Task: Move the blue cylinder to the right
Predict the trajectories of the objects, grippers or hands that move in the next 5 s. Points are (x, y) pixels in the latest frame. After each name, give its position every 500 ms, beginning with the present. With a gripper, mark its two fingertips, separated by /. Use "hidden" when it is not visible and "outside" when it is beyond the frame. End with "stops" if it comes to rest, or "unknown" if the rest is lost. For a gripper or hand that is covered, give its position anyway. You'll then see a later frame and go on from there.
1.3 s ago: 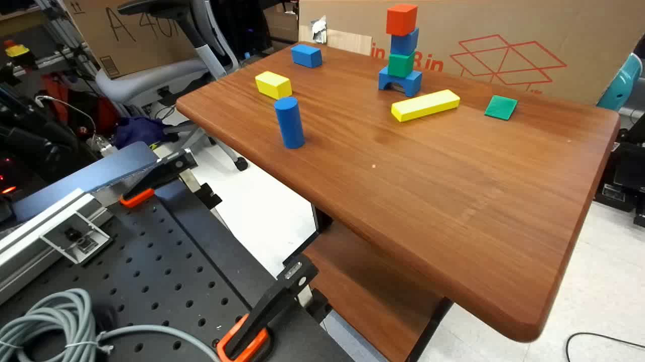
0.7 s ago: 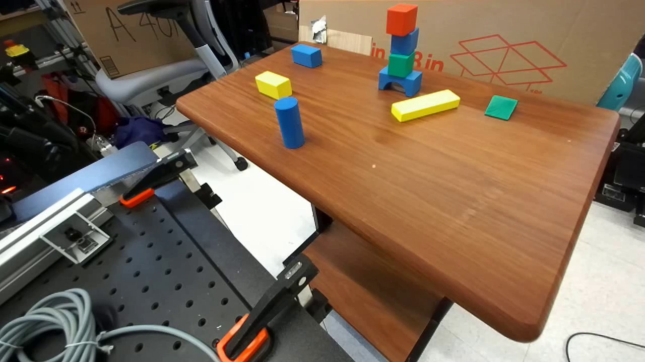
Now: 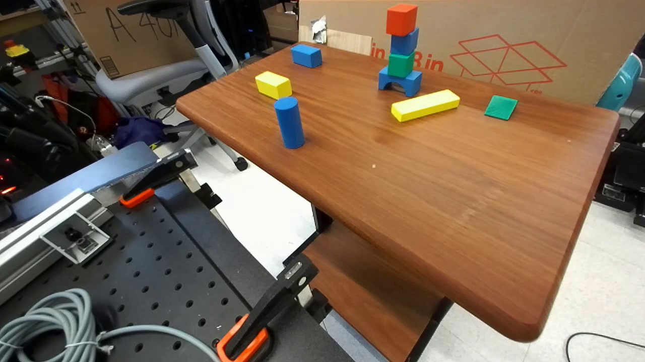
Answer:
blue cylinder: (289, 123) (289, 123) (289, 123) (289, 123) (289, 123) (289, 123) (289, 123) (289, 123) (295, 122) (332, 115) (392, 117)
black robot gripper: outside outside outside (149, 80)/(208, 115) (178, 107)/(237, 135) (207, 119)/(259, 145) (235, 121)/(283, 142) (256, 116)/(296, 134) (283, 115)/(309, 128) (329, 110)/(346, 119) (390, 113)/(410, 123)

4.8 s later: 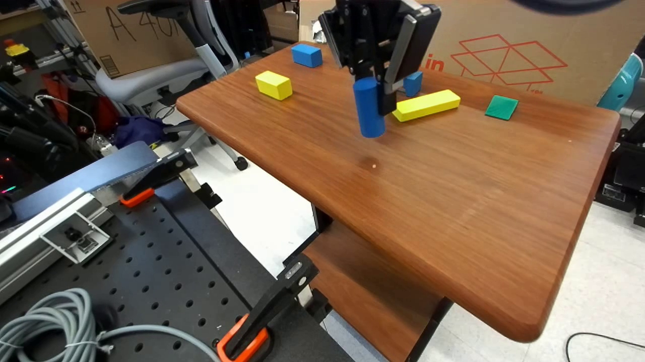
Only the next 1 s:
blue cylinder: (369, 108) (408, 123) (418, 126)
black robot gripper: (367, 104)/(386, 113) (405, 120)/(426, 130) (413, 100)/(455, 120)

